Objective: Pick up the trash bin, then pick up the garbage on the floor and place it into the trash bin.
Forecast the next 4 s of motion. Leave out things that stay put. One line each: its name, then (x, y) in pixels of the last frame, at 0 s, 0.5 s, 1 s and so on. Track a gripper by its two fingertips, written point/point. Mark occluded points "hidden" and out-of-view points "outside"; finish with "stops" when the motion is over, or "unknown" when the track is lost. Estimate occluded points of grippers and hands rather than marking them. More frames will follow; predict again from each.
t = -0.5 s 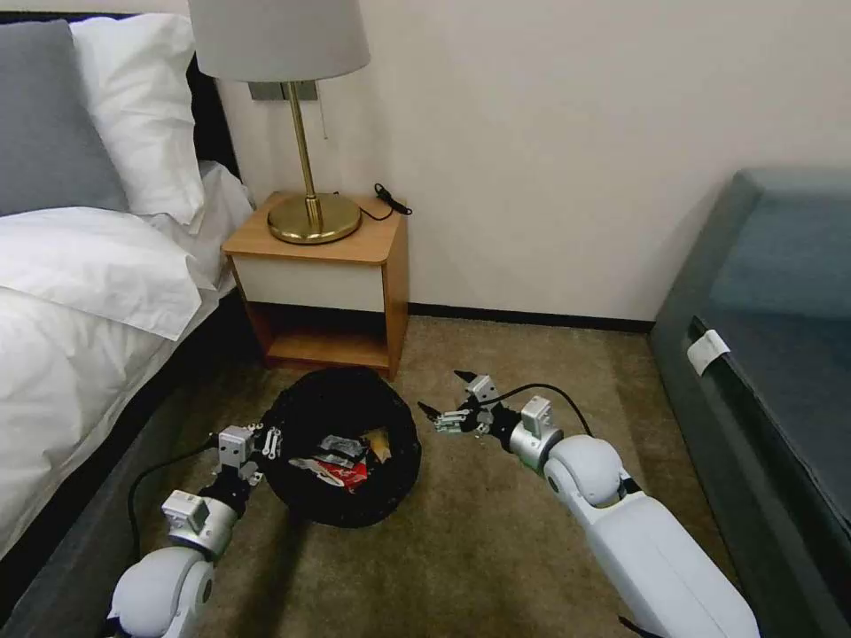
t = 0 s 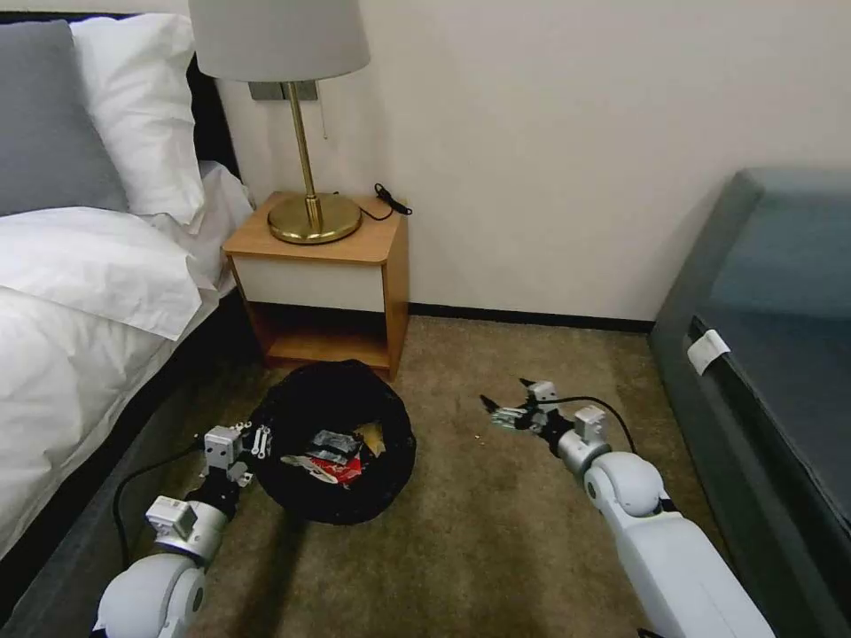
trash bin with black liner: (332, 443) (306, 433) (281, 423) (295, 422) (311, 427) stops
robot's left gripper: (273, 403)/(275, 403) (245, 409)/(247, 409) (207, 430)/(208, 428) (223, 422)/(224, 421) (236, 425)/(237, 424) (245, 432)/(259, 421) (212, 424)/(258, 408) (221, 407)/(280, 410) (259, 402)/(317, 413)
robot's right gripper: (522, 382)/(482, 398) (566, 403)/(526, 409) (574, 427)/(532, 432) (581, 430)/(538, 435) (585, 431)/(542, 434) (594, 438)/(550, 440) (596, 443)/(552, 445) (600, 450)/(554, 451) (602, 448)/(556, 446)

